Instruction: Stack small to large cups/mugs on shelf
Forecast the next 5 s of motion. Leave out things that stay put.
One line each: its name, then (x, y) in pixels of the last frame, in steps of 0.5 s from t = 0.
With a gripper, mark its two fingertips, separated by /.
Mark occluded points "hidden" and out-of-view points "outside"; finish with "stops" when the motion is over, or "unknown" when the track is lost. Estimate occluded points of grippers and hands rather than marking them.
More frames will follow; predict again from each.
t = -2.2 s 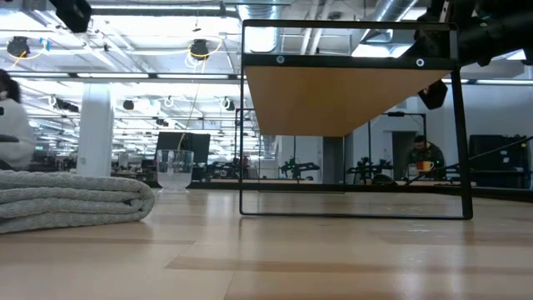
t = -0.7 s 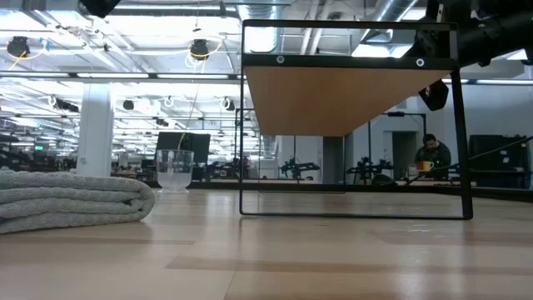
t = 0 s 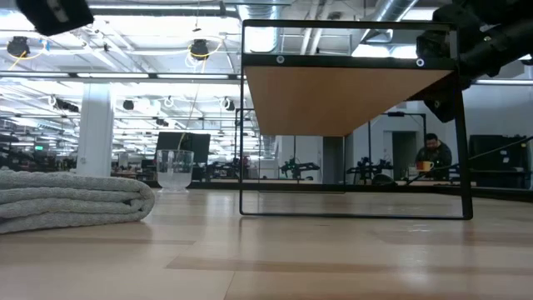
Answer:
robot's left gripper: outside (55, 13)/(55, 13) outside (33, 19)/outside (17, 16)/outside outside outside outside outside outside outside

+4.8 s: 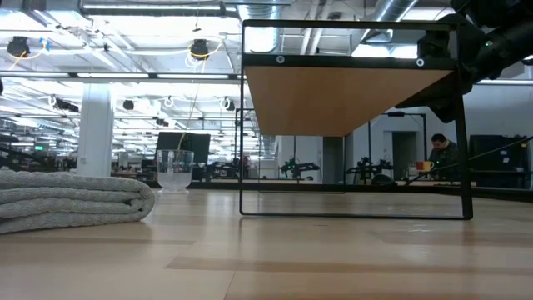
teal mug: hidden hidden hidden hidden (176, 4) (221, 9) (265, 14) (282, 24) (283, 35) (284, 44) (290, 47)
robot's left gripper: outside outside outside outside outside (242, 11)/(242, 11) (271, 34)/(271, 34) (270, 44)/(270, 44) (274, 55)/(274, 55) (275, 71)/(275, 71) (280, 71)/(280, 70)
robot's right gripper: (395, 103)/(395, 105) (395, 103)/(395, 105) (395, 103)/(395, 105) (395, 104)/(395, 105) (395, 103)/(395, 105) (396, 104)/(396, 106) (405, 118)/(405, 118) stops

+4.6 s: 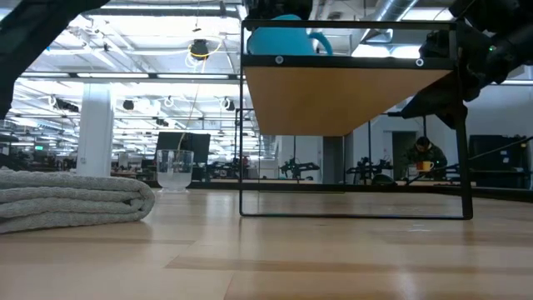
teal mug: (285, 46) (292, 47) (299, 49) (306, 51) (309, 48) (312, 46) stops
robot's left gripper: (276, 73)/(276, 73) (281, 71)/(282, 70) (290, 66)/(291, 63) (310, 60)/(311, 57) (314, 52)/(314, 48) (315, 53)/(316, 47) (317, 39)/(319, 26) outside outside outside (193, 5)/outside
robot's right gripper: (403, 114)/(403, 115) (403, 115)/(404, 116) (405, 117)/(405, 118) (405, 117)/(405, 118) (405, 117)/(405, 118) (405, 117)/(405, 118) (405, 114)/(405, 115) (406, 92)/(406, 94) (404, 60)/(404, 62) (397, 34)/(397, 36) (382, 11)/(382, 12)

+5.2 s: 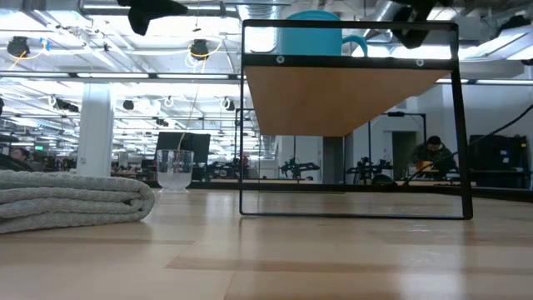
teal mug: (314, 44) (314, 44) (317, 46) (320, 47) (319, 45) (320, 38) (320, 30) (321, 24) (322, 25) (323, 26) (318, 32)
robot's left gripper: (188, 9)/outside outside (176, 9)/outside (176, 9)/outside (176, 9)/outside (175, 17)/(174, 5) (172, 23)/(171, 13) (172, 23)/(172, 12) (172, 23)/(171, 11) (170, 27)/(169, 16) (168, 31)/(167, 20)
robot's right gripper: outside (368, 31)/(367, 32) (352, 64)/(352, 65) (342, 72)/(342, 73) (332, 58)/(332, 59) (310, 72)/(310, 73) (301, 48)/(301, 49) outside (380, 15)/(380, 15) outside outside

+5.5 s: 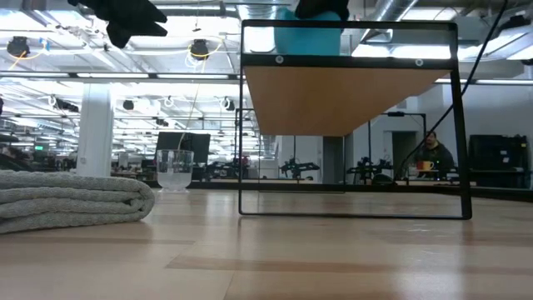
robot's left gripper: (167, 33)/(167, 22) (167, 34)/(166, 23) (167, 34)/(166, 23) (167, 34)/(166, 23) (171, 15)/(169, 1) outside outside (155, 5)/outside outside outside outside
robot's right gripper: (304, 14)/(304, 14) (292, 2)/(292, 3) (285, 1)/(285, 2) outside outside outside/(381, 0) (405, 41)/(405, 42) (410, 52)/(410, 52) (412, 50)/(412, 51) (412, 52)/(412, 53) (414, 60)/(414, 60)

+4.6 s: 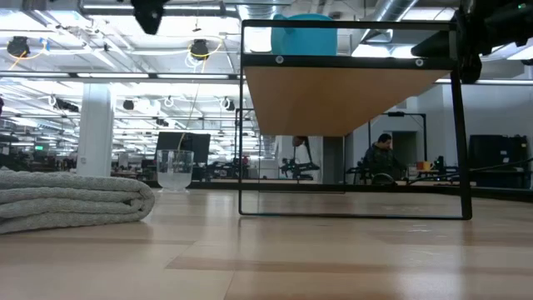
teal mug: (304, 45) (304, 45) (304, 45) (306, 48) (310, 52) stops
robot's left gripper: outside outside outside (279, 31)/(282, 8) (275, 57)/(280, 41) (276, 62)/(281, 48) (270, 41)/(270, 19) (195, 47)/(194, 38) (183, 67)/(182, 62) (174, 80)/(175, 77) (168, 91)/(178, 88)
robot's right gripper: (412, 53)/(412, 53) (414, 61)/(414, 62) (415, 64)/(415, 66) stops

